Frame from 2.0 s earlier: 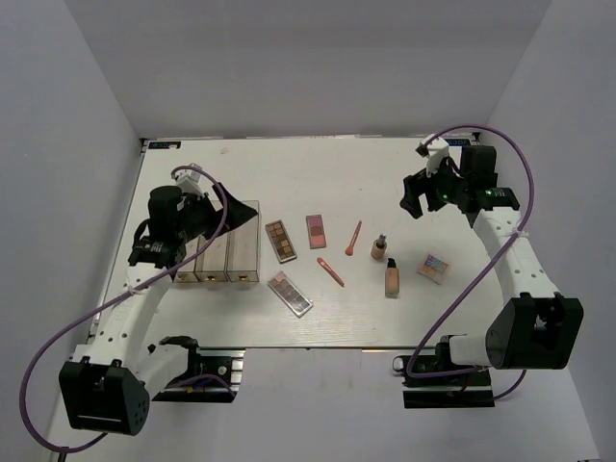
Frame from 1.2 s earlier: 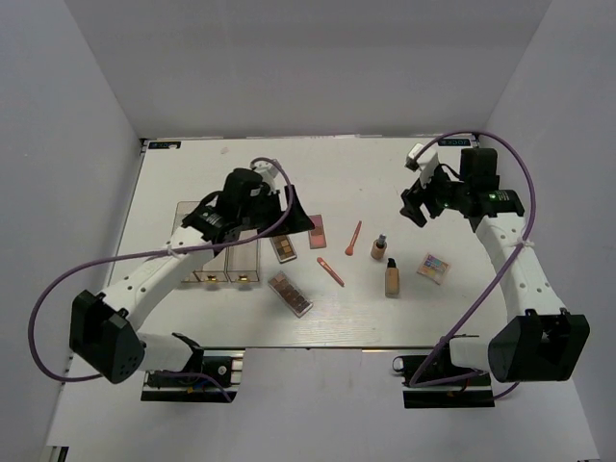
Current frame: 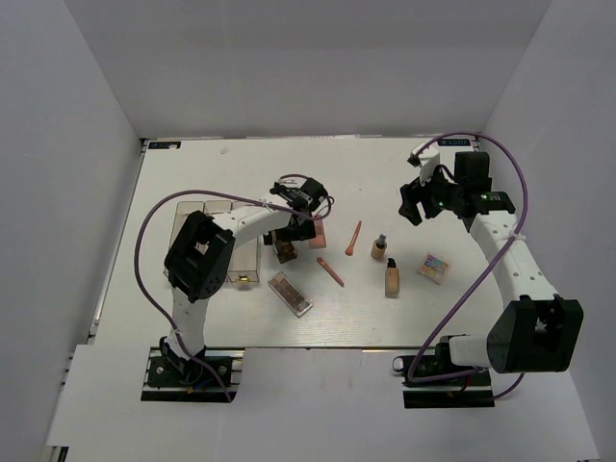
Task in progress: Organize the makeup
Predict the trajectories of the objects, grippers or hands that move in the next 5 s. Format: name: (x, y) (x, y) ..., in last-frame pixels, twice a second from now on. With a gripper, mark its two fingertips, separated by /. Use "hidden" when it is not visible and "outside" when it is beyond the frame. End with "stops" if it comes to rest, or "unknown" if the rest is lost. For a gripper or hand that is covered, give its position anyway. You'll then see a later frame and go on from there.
brown eyeshadow palette: (281, 241) (281, 241) (286, 241) (270, 224) (215, 205) (191, 228) (189, 237) (191, 245) stops
robot's left gripper: (271, 242)/(298, 239) (268, 242)/(293, 237) (278, 242)/(295, 238) (273, 215)/(291, 211) (199, 201)/(218, 196) (177, 227)/(196, 224) (172, 228)/(192, 227) (174, 227)/(196, 224) (275, 193)/(292, 192) (310, 224)/(333, 222) (303, 232)/(326, 231)
robot's right gripper: (400, 211)/(419, 195) (400, 211)/(420, 195) (401, 211)/(420, 196) (400, 213)/(420, 198) (400, 216)/(419, 201) (399, 218)/(419, 203) (399, 218)/(419, 202) (399, 217)/(418, 201) (397, 218)/(413, 205) stops

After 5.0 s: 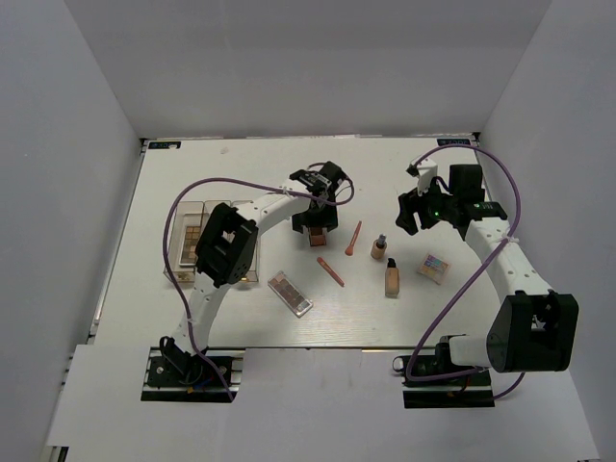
pink blush palette: (316, 230) (314, 229) (277, 213) (216, 215) (181, 222) (189, 237) stops
robot's left gripper: (303, 232)/(326, 230) (305, 235)/(322, 234) (283, 227)/(299, 226) (205, 206)/(222, 202) (169, 227)/(186, 223) (171, 234)/(193, 231) (176, 226)/(200, 221) (203, 207)/(226, 199) (191, 212)/(215, 202) (186, 218)/(211, 207) (186, 217)/(210, 206)
robot's right gripper: (397, 221)/(416, 209) (397, 221)/(416, 209) (397, 221)/(416, 209) (397, 221)/(416, 209) (396, 224)/(414, 211) (392, 226)/(409, 211) (382, 235)/(394, 215) (318, 281)/(323, 256) (281, 293)/(295, 271) (272, 297)/(291, 276) (280, 295)/(295, 279)

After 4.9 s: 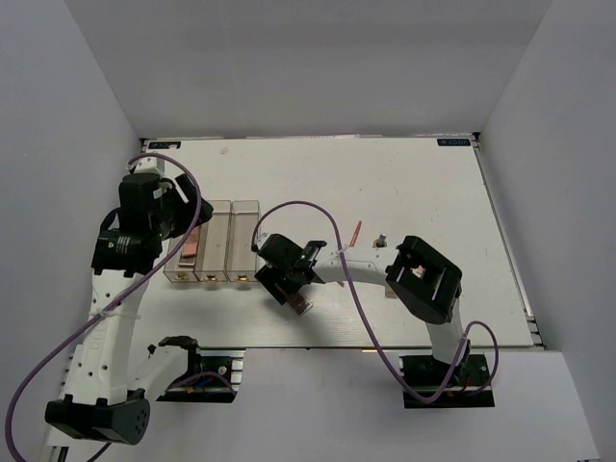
long silver-edged eyeshadow palette: (292, 294) (301, 284) (259, 218) (212, 221) (192, 223) (179, 223) (176, 231) (183, 243) (187, 248) stops
robot's left gripper: (185, 218)/(210, 206) (189, 200)/(213, 190) (195, 172)/(217, 164) (198, 164)/(220, 156) (198, 166)/(220, 158) (197, 171)/(219, 163) (198, 174)/(220, 166) (198, 176)/(219, 168) (199, 175)/(219, 167) (228, 182)/(244, 175) (273, 201)/(287, 195)
robot's right gripper: (279, 297)/(296, 278) (289, 286)/(303, 274) (250, 216)/(263, 204) (203, 221)/(216, 212) (175, 212)/(187, 205) (169, 213)/(182, 207) (169, 222)/(182, 217) (173, 230)/(190, 223) (176, 223)/(191, 212) (289, 147)/(304, 135) (394, 189)/(412, 182)

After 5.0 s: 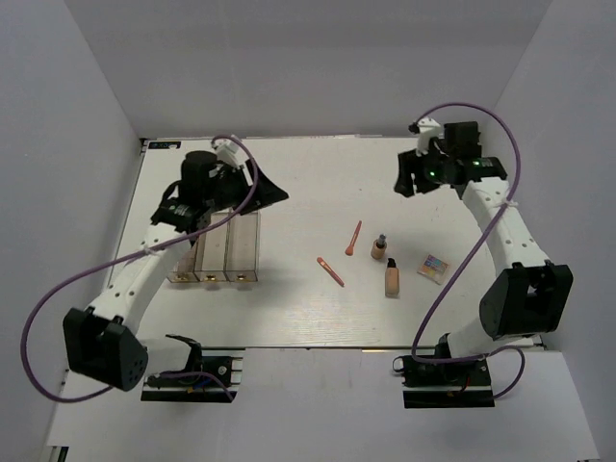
colorful square eyeshadow palette: (433, 268) (433, 268) (433, 268) (433, 268) (433, 269) (433, 271) (431, 258) (376, 173) (287, 185) hidden hidden
robot's left gripper: (273, 201)/(287, 195) (294, 218)/(313, 215) (291, 223)/(312, 220) (288, 225)/(310, 221) (286, 226)/(308, 222) (284, 226)/(307, 222) (281, 221)/(304, 217) (270, 179)/(292, 183) (266, 170)/(286, 176) (265, 171)/(286, 177) (260, 171)/(281, 177)
robot's right gripper: (394, 189)/(412, 182) (424, 266)/(442, 247) (430, 270)/(443, 250) (427, 270)/(439, 250) (424, 276)/(436, 256) (424, 280)/(436, 260) (423, 268)/(436, 251) (372, 163)/(386, 145) (250, 197)/(254, 179) (185, 237)/(184, 217) (167, 236)/(171, 213)

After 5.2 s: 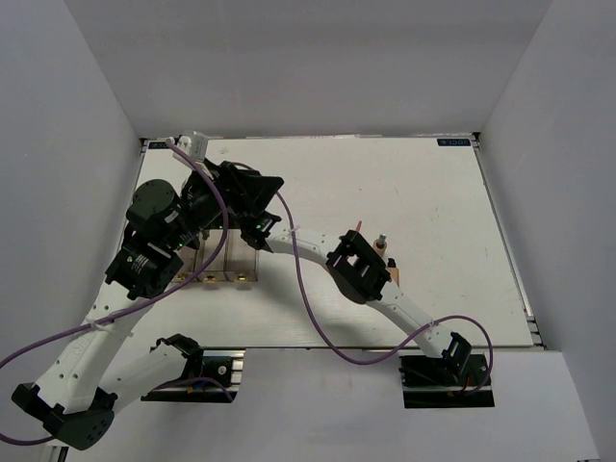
slim orange makeup stick: hidden hidden hidden hidden (330, 271) (330, 271) (330, 271) (330, 271) (329, 272) (321, 253) (280, 231)
robot's left gripper: (260, 171)/(281, 177) (256, 175)/(278, 181) (253, 176)/(275, 182) (254, 178)/(276, 183) (270, 173)/(289, 177) (318, 189)/(318, 189) (325, 264)/(344, 257) (329, 273)/(348, 265) (325, 280)/(336, 276) (326, 275)/(328, 274) (281, 213)/(283, 213)
robot's right gripper: (168, 238)/(174, 215) (168, 241)/(174, 217) (174, 247)/(179, 224) (178, 252)/(184, 226) (220, 176)/(224, 166) (345, 153)/(364, 139) (396, 178)/(396, 178) (398, 192)/(399, 192) (400, 192)/(401, 192) (397, 196)/(400, 195) (389, 198)/(398, 195)

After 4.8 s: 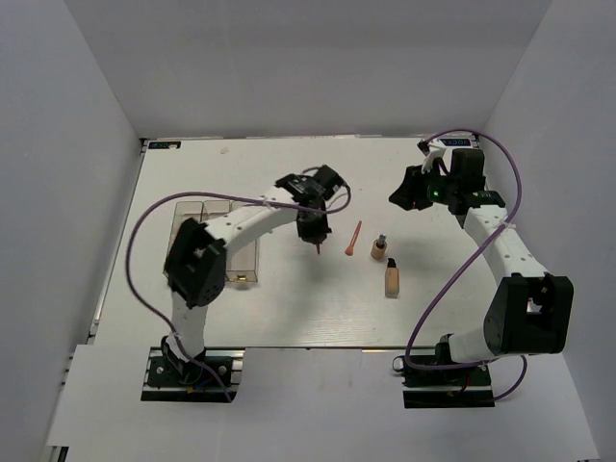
slim orange makeup stick: (316, 236) (233, 225) (212, 235) (222, 245) stops
orange round-headed makeup brush: (353, 239) (353, 239) (353, 239) (353, 239) (353, 239) (353, 239) (343, 234) (322, 225) (272, 220) (215, 226) (199, 234)
robot's left gripper: (316, 242)/(318, 241) (236, 227)/(238, 227) (203, 239)/(213, 238) (203, 229)/(221, 226) (216, 219)/(240, 211) (216, 229)/(239, 219) (217, 229)/(240, 219) (216, 228)/(239, 218) (209, 208)/(231, 199) (203, 207)/(225, 199) (199, 216)/(221, 207)
robot's right gripper: (390, 198)/(400, 195) (383, 202)/(392, 196) (362, 201)/(372, 191) (357, 202)/(360, 193) (365, 222)/(356, 207) (357, 235)/(345, 223) (363, 244)/(353, 235) (347, 236)/(345, 235) (271, 225)/(270, 223) (208, 219)/(209, 218) (195, 226)/(196, 225)

